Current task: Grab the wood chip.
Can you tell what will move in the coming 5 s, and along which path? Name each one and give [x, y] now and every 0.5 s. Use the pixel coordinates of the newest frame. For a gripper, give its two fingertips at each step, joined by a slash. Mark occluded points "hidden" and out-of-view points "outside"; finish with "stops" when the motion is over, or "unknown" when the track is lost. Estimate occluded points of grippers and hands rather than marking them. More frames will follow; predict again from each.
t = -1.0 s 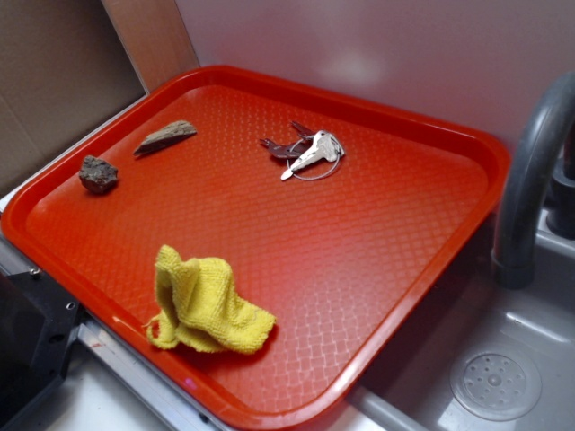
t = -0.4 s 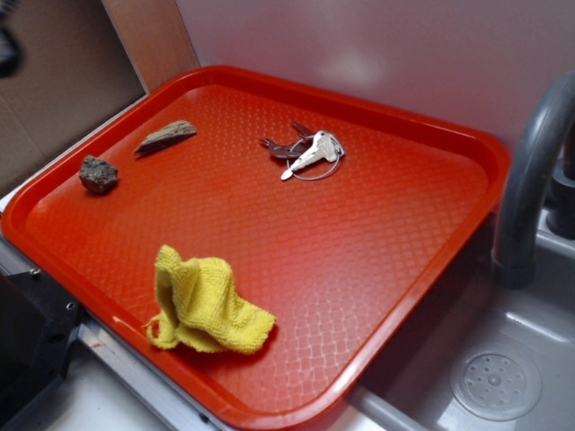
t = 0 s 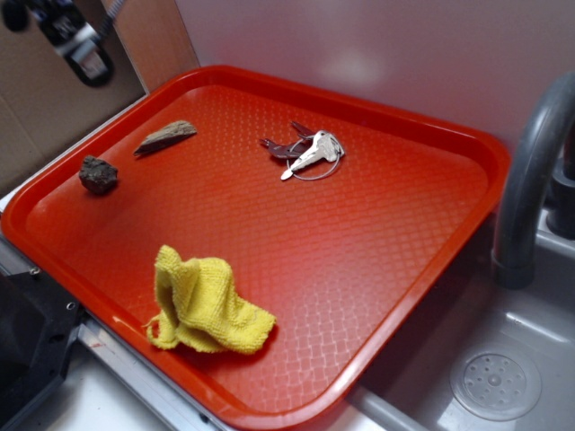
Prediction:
wood chip: [167, 137] [167, 137] [167, 136] [177, 126] stops
robot's right gripper: [94, 46]/[110, 66] [133, 114]/[153, 142] [153, 128]/[175, 158] [168, 120]/[195, 147] [161, 116]/[195, 140] [158, 117]/[192, 141] [160, 116]/[194, 140] [133, 84]/[164, 106] [143, 73]/[166, 99] [188, 70]/[196, 111] [207, 96]/[207, 137]

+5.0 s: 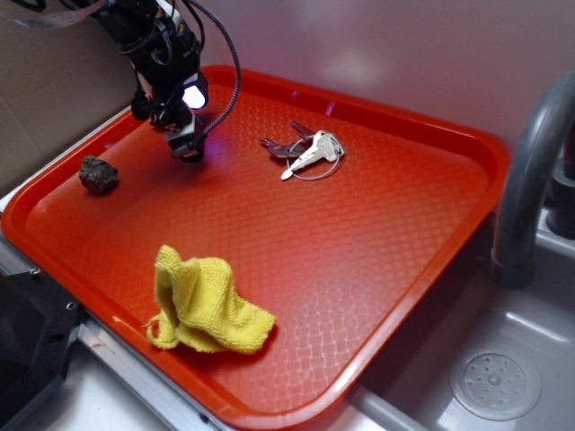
wood chip: [179, 122] [178, 122] [177, 123] [177, 123] [179, 126] [181, 130] [180, 131] [178, 132] [181, 138] stops
robot's right gripper: [207, 96]/[207, 137] [202, 100]/[204, 140] [185, 77]/[190, 113] [171, 70]/[172, 106] [170, 97]/[167, 133] [180, 119]/[172, 159] [194, 127]/[185, 166] [204, 124]/[200, 161] [207, 128]/[207, 153] [207, 134]/[207, 155] [207, 138]/[207, 159]

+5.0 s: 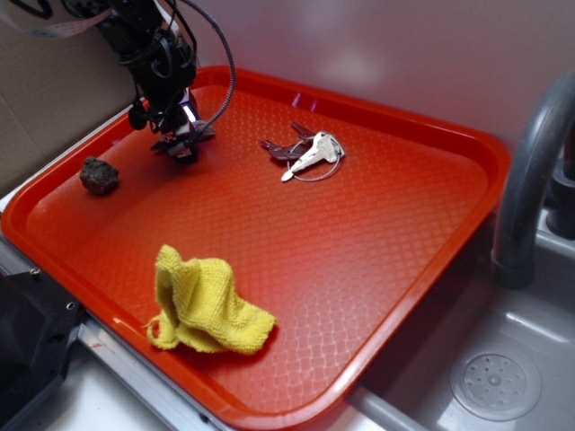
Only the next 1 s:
wood chip: [184, 138] [145, 107] [83, 20]
robot's right gripper: [207, 138]/[207, 159] [170, 111]/[181, 127] [107, 9]/[129, 10]

